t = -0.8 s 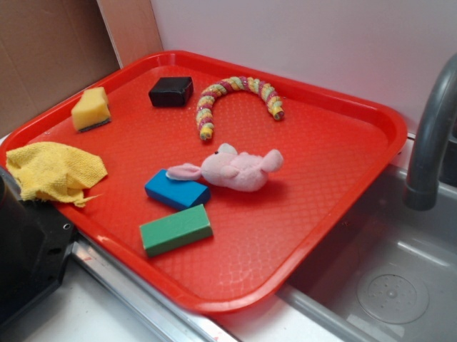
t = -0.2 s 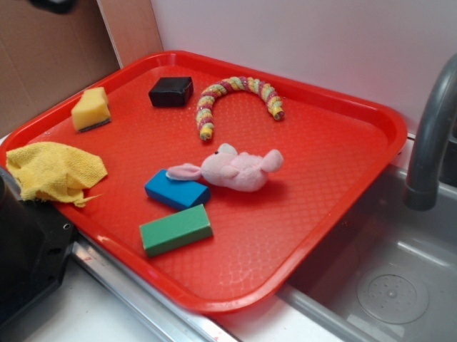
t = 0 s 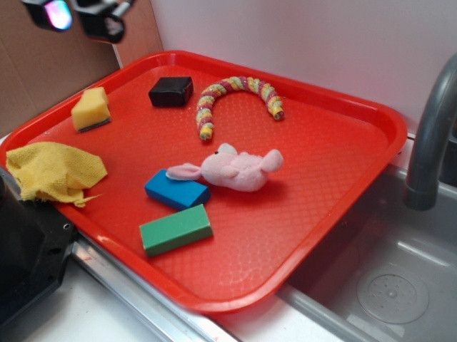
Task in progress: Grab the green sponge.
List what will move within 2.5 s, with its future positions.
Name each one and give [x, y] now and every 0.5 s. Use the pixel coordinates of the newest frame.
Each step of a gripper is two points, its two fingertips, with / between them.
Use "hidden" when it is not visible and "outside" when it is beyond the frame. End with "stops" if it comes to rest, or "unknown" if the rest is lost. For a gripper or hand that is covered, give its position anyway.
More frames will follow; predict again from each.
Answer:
robot's right gripper: [68, 35]/[112, 43] [76, 66]/[124, 63] [27, 84]/[76, 77] [44, 97]/[92, 95] [79, 112]/[124, 111] [99, 109]/[130, 109]

